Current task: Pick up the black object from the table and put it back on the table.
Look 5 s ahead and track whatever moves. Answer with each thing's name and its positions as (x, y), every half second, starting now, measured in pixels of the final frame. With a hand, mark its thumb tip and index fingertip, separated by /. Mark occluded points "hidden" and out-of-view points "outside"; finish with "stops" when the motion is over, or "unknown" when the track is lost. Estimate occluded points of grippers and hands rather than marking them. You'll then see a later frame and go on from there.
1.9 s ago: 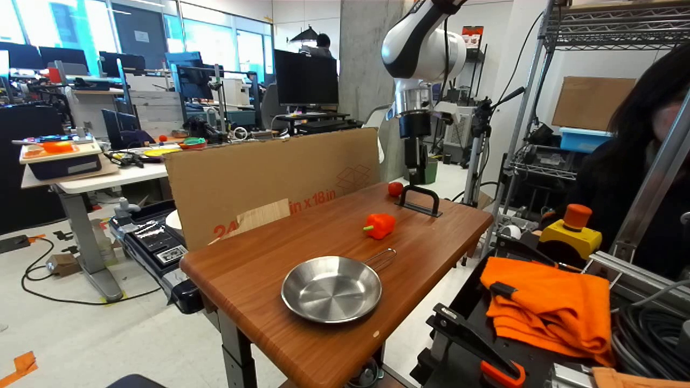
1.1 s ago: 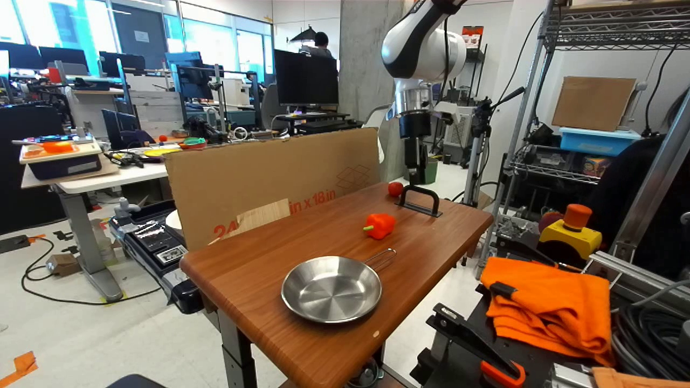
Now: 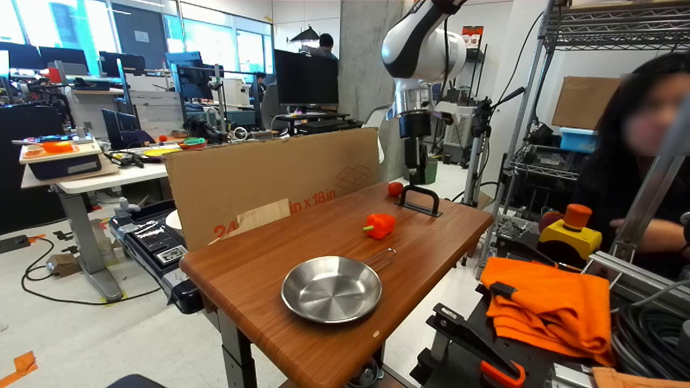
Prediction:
human hand on the right: (611, 223)/(617, 233) outside outside outside outside outside outside outside outside outside (643, 228)/(632, 240)

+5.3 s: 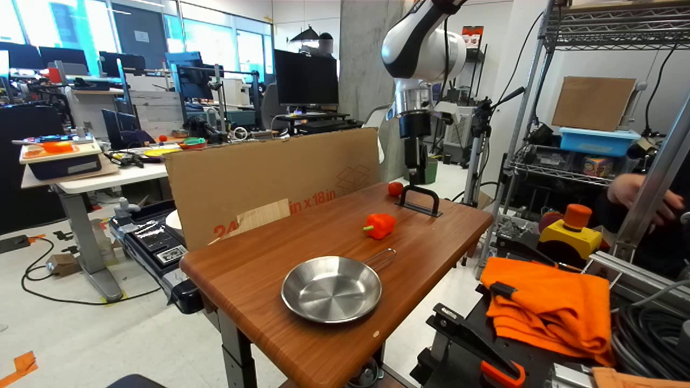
human hand on the left: (679, 197)/(682, 207) (686, 32)/(688, 6) outside outside outside (604, 113)/(583, 75) (565, 128)/(525, 96) (580, 138)/(543, 99) (574, 138)/(540, 110) (559, 140)/(538, 130) (545, 142)/(535, 150)

